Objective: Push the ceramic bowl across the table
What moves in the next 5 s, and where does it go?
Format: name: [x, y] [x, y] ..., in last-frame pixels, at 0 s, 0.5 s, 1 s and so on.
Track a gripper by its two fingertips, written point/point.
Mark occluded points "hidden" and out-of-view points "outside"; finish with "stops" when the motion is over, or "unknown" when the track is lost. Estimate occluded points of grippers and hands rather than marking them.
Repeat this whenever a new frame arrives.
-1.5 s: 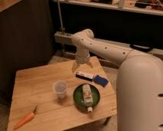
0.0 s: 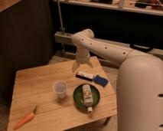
green ceramic bowl: [87, 97] [87, 97] [87, 97] [87, 97] [87, 97] [86, 97] [85, 97] [82, 95] [76, 94] [69, 94] [62, 96]
white labelled bottle: [88, 97] [88, 97] [88, 97] [88, 97] [88, 97] [87, 97] [86, 97] [83, 95] [77, 93] [70, 93] [63, 95]
clear plastic cup: [60, 89] [60, 89] [60, 89] [60, 89] [60, 89] [60, 89] [60, 89] [59, 89] [56, 90] [48, 90] [41, 91]
robot's right gripper: [89, 68]/[73, 72] [89, 68]/[73, 72] [93, 68]/[76, 71] [104, 78]/[92, 77] [106, 95]/[104, 94] [102, 102]/[101, 102] [100, 103]/[99, 102] [97, 97]/[96, 97] [89, 92]/[88, 92] [82, 89]/[81, 89] [75, 91]/[74, 91]

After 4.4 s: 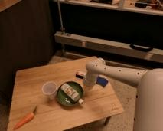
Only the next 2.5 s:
green ceramic bowl: [70, 94] [63, 96] [59, 97] [54, 99] [48, 102] [45, 104]
white labelled bottle: [72, 93] [65, 94] [59, 97] [55, 98] [50, 100] [46, 102]
clear plastic cup: [50, 90] [42, 91] [38, 91] [34, 91] [29, 92] [25, 93]
robot's right gripper: [84, 90]/[83, 90] [76, 91]/[75, 91] [72, 91]/[71, 91] [68, 93]/[67, 93] [61, 94]/[60, 94] [52, 100]/[51, 100]

